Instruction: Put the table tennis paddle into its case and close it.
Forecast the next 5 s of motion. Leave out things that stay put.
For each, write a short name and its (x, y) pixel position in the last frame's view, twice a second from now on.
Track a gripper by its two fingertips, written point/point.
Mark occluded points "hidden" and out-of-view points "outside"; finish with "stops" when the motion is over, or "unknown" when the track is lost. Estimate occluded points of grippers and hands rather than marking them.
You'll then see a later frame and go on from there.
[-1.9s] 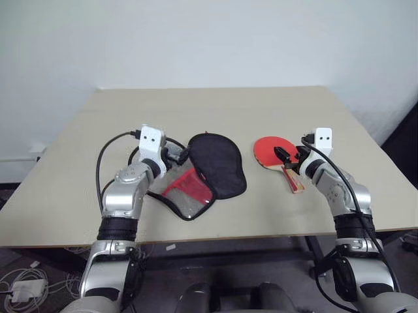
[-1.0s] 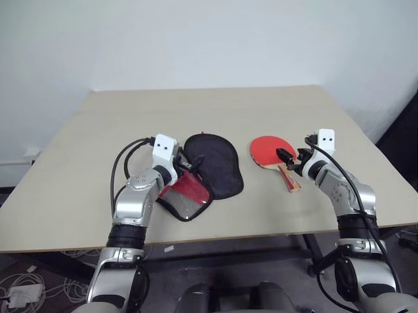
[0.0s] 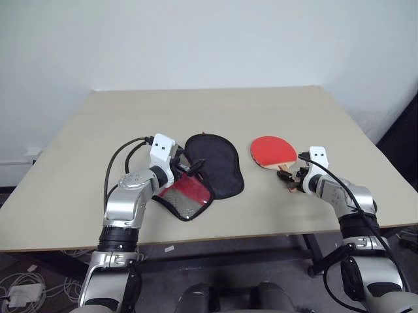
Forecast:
red table tennis paddle: (276, 158) (276, 158) (272, 157) (265, 133) (248, 137) (228, 147) (208, 158) stops
left gripper: (205, 160)/(184, 150) (207, 185)/(189, 168) (208, 187)/(193, 170) (208, 187)/(193, 169) (207, 185)/(192, 168) (207, 184)/(191, 167) (206, 183)/(189, 166) (180, 184)/(166, 171) (147, 185)/(138, 176) (121, 187)/(114, 181) (159, 179)/(149, 173)
right gripper: (277, 172)/(297, 169) (276, 172)/(294, 169) (276, 171)/(286, 168) (270, 150)/(280, 147) (253, 153)/(262, 150) (233, 161)/(243, 158) (212, 170)/(223, 167) (216, 165)/(234, 161) (228, 161)/(246, 157) (237, 158)/(256, 154) (242, 150)/(262, 148)

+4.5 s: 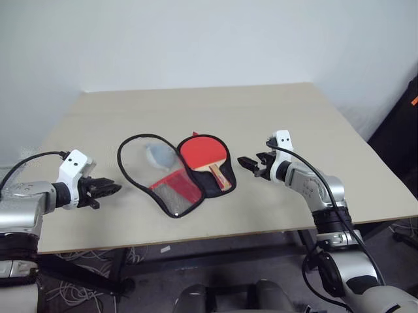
red table tennis paddle: (208, 158) (210, 159) (211, 159) (212, 160) (212, 160) (213, 160) (215, 160) (216, 160) (221, 158) (228, 168) (239, 185)
red and black paddle case: (178, 171) (191, 167) (203, 164) (213, 162) (212, 164) (213, 164) (215, 163) (216, 163) (222, 161) (229, 171) (240, 189)
blue and white plush zipper charm: (161, 156) (162, 155) (164, 154) (165, 153) (165, 153) (165, 153) (165, 153) (168, 153) (171, 154) (178, 161) (187, 171)
left gripper: (121, 187)/(114, 181) (159, 179)/(149, 173) (197, 171)/(183, 164) (229, 162)/(213, 153) (221, 160)/(212, 157) (212, 168)/(206, 165) (218, 165)/(212, 163) (220, 161)/(215, 159) (223, 166)/(218, 163) (229, 180)/(225, 177) (240, 204)/(236, 200)
right gripper: (237, 158)/(256, 154) (242, 150)/(262, 148) (248, 141)/(267, 142) (251, 134)/(271, 138) (249, 138)/(268, 141) (248, 139)/(268, 142) (248, 140)/(267, 143) (244, 153)/(260, 149) (246, 157)/(262, 153) (246, 156)/(263, 152) (246, 154)/(263, 150)

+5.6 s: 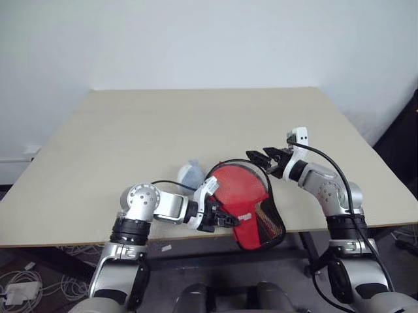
red table tennis paddle: (244, 198) (239, 197) (238, 199) stops
red and black paddle case: (245, 203) (240, 202) (239, 204) stops
blue and white plush zipper charm: (191, 177) (187, 177) (187, 178) (187, 178) (187, 178) (188, 178) (192, 177) (193, 169) (193, 157) (201, 151) (209, 146)
left gripper: (240, 223)/(236, 219) (233, 220)/(229, 217) (207, 214)/(201, 207) (198, 179)/(191, 171) (202, 176)/(193, 168) (200, 176)/(185, 165) (204, 182)/(196, 175) (202, 175)/(198, 171) (200, 164)/(197, 160) (208, 158)/(204, 154) (215, 154)/(210, 150)
right gripper: (246, 151)/(263, 148) (246, 152)/(263, 148) (244, 155)/(261, 151) (220, 175)/(238, 165) (219, 184)/(237, 173) (219, 183)/(237, 173) (220, 183)/(238, 172) (223, 183)/(236, 176) stops

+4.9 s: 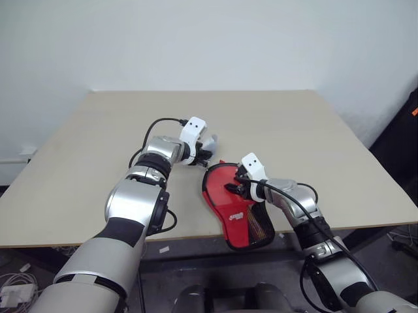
blue and white plush zipper charm: (207, 147) (218, 143) (233, 145) (242, 156) (234, 165) (232, 166) (230, 165) (228, 164) (229, 164) (231, 162) (240, 159)
left gripper: (212, 155)/(208, 151) (223, 152)/(219, 146) (239, 155)/(233, 148) (252, 155)/(243, 144) (261, 139)/(248, 127) (253, 137)/(239, 124) (250, 171)/(237, 154) (248, 198)/(235, 179) (247, 206)/(237, 186) (246, 205)/(236, 185) (245, 201)/(234, 182)
right gripper: (224, 186)/(234, 179) (226, 185)/(236, 178) (228, 185)/(238, 178) (228, 187)/(239, 179) (228, 193)/(237, 184) (227, 192)/(240, 179) (232, 178)/(247, 167) (236, 167)/(252, 158) (229, 167)/(243, 158) (228, 165)/(239, 159) (239, 163)/(246, 159)

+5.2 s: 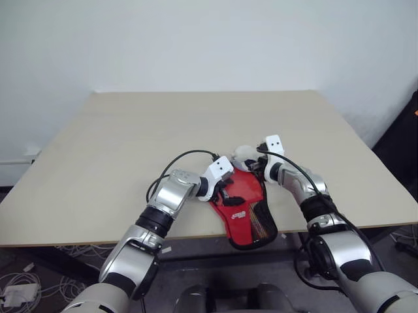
red table tennis paddle: (242, 202) (242, 202) (247, 202) (254, 203) (255, 203) (251, 202) (250, 201) (247, 200) (245, 199) (254, 179) (264, 154)
red and black paddle case: (242, 207) (242, 207) (248, 207) (254, 208) (256, 209) (252, 207) (250, 206) (248, 205) (246, 204) (254, 184) (263, 159)
blue and white plush zipper charm: (246, 158) (276, 164) (300, 189) (316, 224) (325, 260) (287, 255) (269, 266) (265, 258) (276, 258) (269, 237) (271, 215)
left gripper: (245, 200)/(234, 181) (244, 202)/(233, 183) (245, 202)/(234, 183) (248, 201)/(236, 183) (249, 201)/(237, 184) (247, 199)/(234, 183) (243, 197)/(231, 182) (219, 200)/(208, 186) (218, 203)/(207, 188) (220, 204)/(208, 189) (222, 205)/(210, 190)
right gripper: (245, 162)/(252, 158) (276, 168)/(281, 165) (301, 194)/(307, 190) (320, 232)/(325, 225) (333, 272)/(339, 261) (319, 288)/(325, 270) (284, 186)/(296, 171) (257, 179)/(271, 175) (261, 175)/(268, 175) (274, 154)/(278, 156) (288, 127)/(290, 133)

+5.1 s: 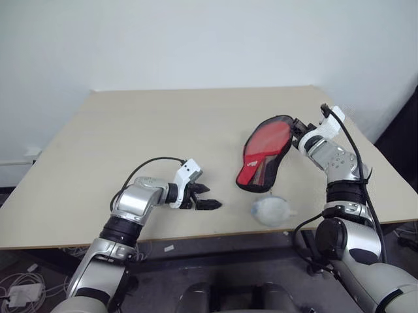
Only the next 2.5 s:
red table tennis paddle: (266, 149) (260, 157) (254, 163) (254, 163) (257, 164) (257, 164)
red and black paddle case: (265, 154) (258, 161) (253, 166) (252, 166) (256, 167) (256, 167)
blue and white plush zipper charm: (271, 211) (266, 205) (264, 205) (265, 205) stops
left gripper: (222, 205)/(210, 190) (221, 205)/(210, 190) (218, 202)/(205, 188) (207, 192)/(192, 179) (210, 186)/(195, 175) (213, 187)/(197, 175)
right gripper: (291, 122)/(293, 128) (280, 133)/(289, 138) (270, 146)/(288, 149) (268, 172)/(285, 166) (260, 175)/(278, 168) (274, 166)/(292, 163)

